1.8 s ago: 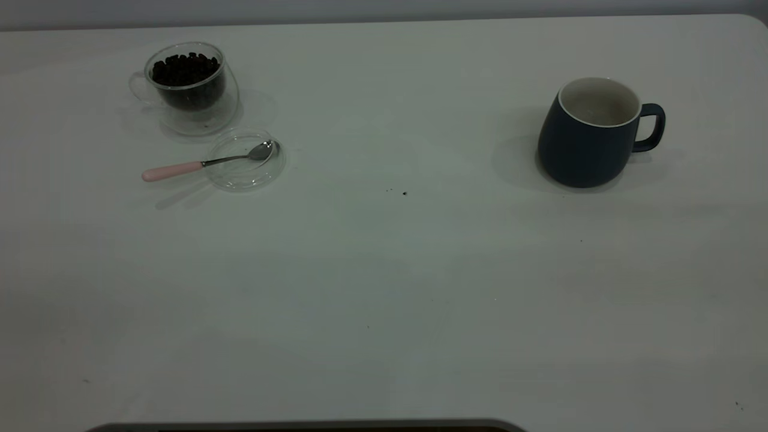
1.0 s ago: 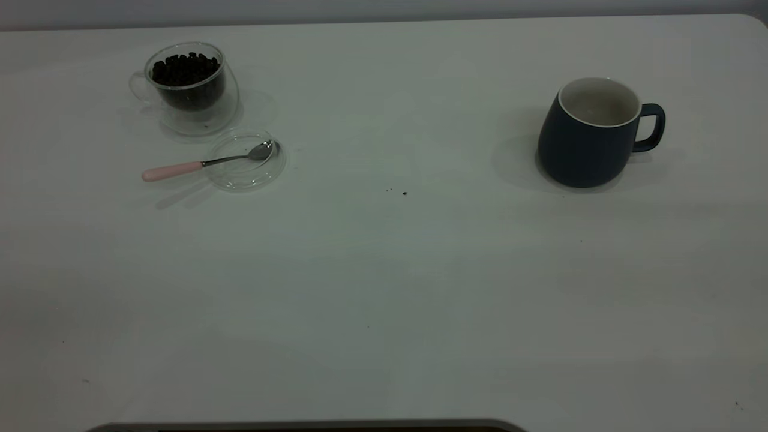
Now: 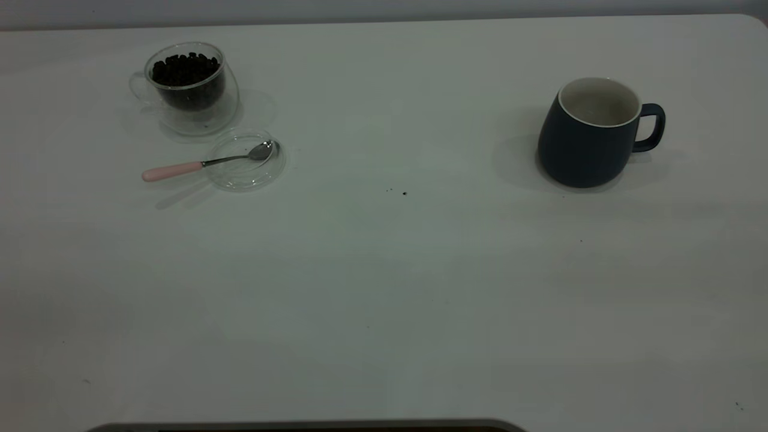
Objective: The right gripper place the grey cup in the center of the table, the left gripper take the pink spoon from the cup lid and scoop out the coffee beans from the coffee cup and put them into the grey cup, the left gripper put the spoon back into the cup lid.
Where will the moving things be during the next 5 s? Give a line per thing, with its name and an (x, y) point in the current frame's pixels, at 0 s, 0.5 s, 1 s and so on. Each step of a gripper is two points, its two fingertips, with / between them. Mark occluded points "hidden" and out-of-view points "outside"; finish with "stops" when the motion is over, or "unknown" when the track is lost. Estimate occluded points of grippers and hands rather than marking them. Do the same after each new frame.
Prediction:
dark grey mug: (595, 132) (595, 132) (595, 132) (595, 132) (587, 132) (536, 133) (488, 136) (442, 142) (433, 143) stops
robot's right gripper: outside outside outside (743, 116)/(762, 69) (670, 142)/(680, 97) (607, 147)/(617, 103) (475, 150)/(491, 105) (398, 114)/(429, 71) outside outside outside

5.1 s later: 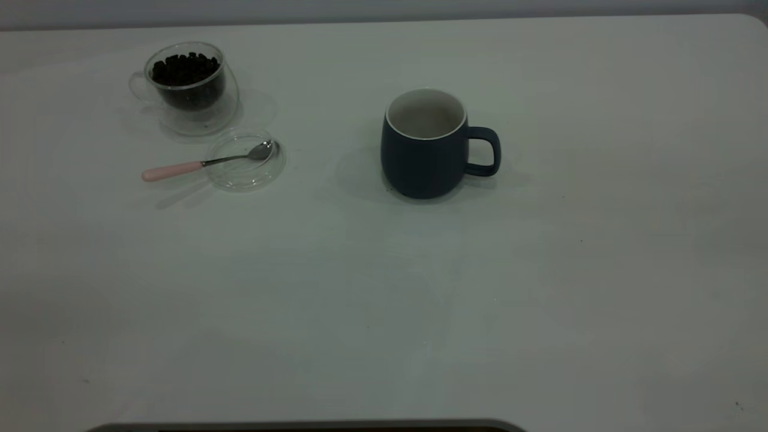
robot's left gripper: outside outside outside outside outside outside outside outside (25, 82)/(53, 37) (82, 176)/(100, 130) (130, 192)/(143, 148)

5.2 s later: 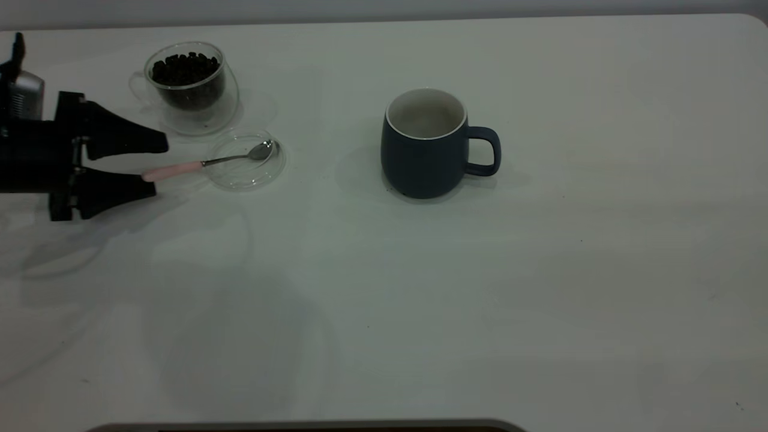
pink-handled spoon: (210, 162) (210, 162) (210, 154) (205, 152) (181, 122) (127, 58) (93, 34) (108, 44) (123, 55) (135, 64) (139, 67)
robot's left gripper: (146, 191)/(158, 147) (181, 186)/(187, 150) (181, 172)/(184, 156) (182, 173)/(184, 165) (145, 152)/(148, 145) (63, 23)/(68, 18) (51, 39)/(57, 37) (81, 59)/(87, 57) (94, 63)/(100, 60) (99, 61)/(104, 56) (115, 80)/(120, 74)

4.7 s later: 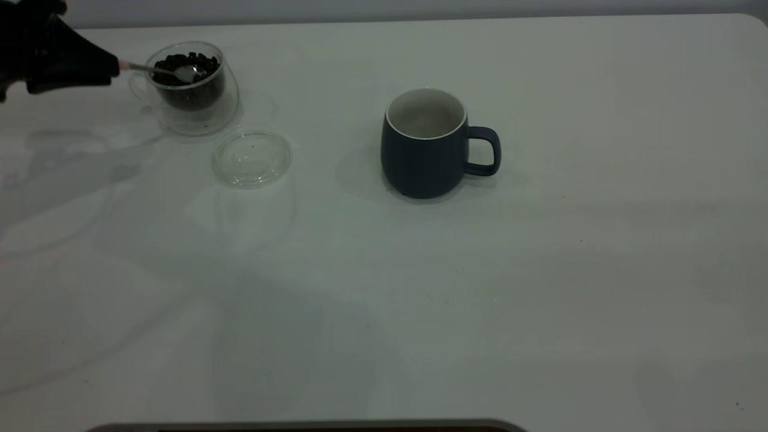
pink-handled spoon: (137, 67) (141, 67) (115, 64) (121, 45) (158, 38) (203, 34) (260, 46) (325, 71) (345, 81) (354, 87) (350, 77)
robot's left gripper: (105, 71)/(110, 66) (112, 74)/(116, 68) (78, 72)/(80, 64) (84, 60)/(84, 51) (81, 42)/(80, 33) (142, 44)/(141, 35) (233, 56)/(233, 47) (290, 83)/(293, 76) (304, 80)/(307, 75) (317, 90)/(320, 90) (315, 85)/(318, 86)

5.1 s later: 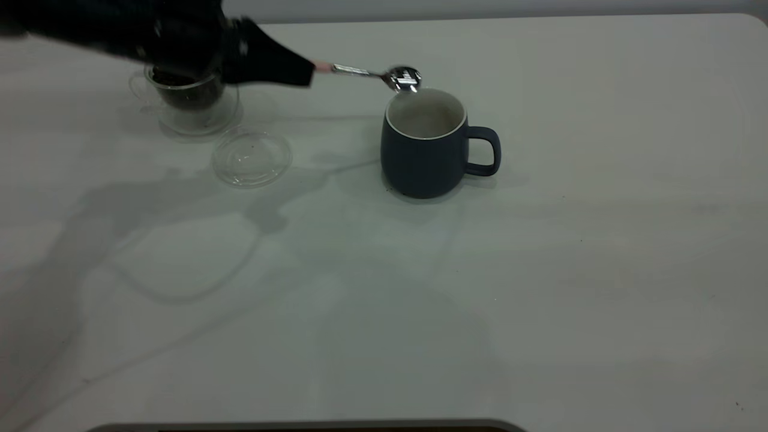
pink-handled spoon: (347, 71) (267, 12) (174, 72) (174, 140) (182, 154) (192, 154) (203, 155) (207, 155) (209, 155) (212, 156) (215, 159)
robot's left gripper: (307, 71)/(311, 71) outside (118, 73)/(122, 65) (123, 163)/(127, 156) (143, 169)/(146, 163) (158, 166)/(160, 159) (172, 171)/(175, 165) (175, 168)/(178, 161) (175, 167)/(178, 161) (178, 171)/(181, 164) (173, 176)/(185, 157)

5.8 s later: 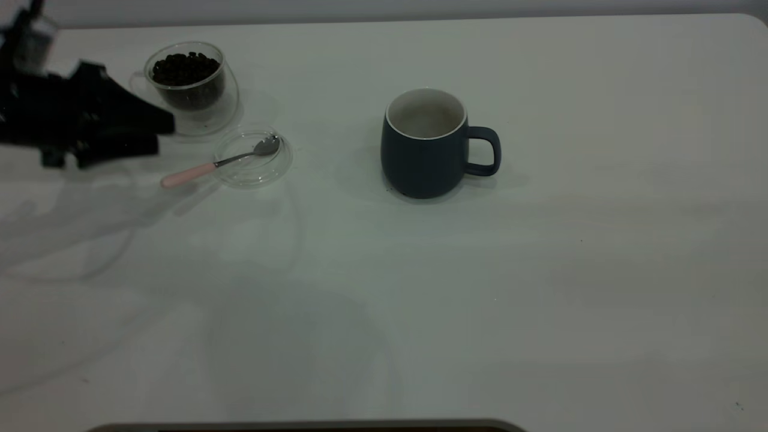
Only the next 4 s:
robot's left gripper: (154, 145)/(169, 124) outside outside outside outside outside outside outside outside

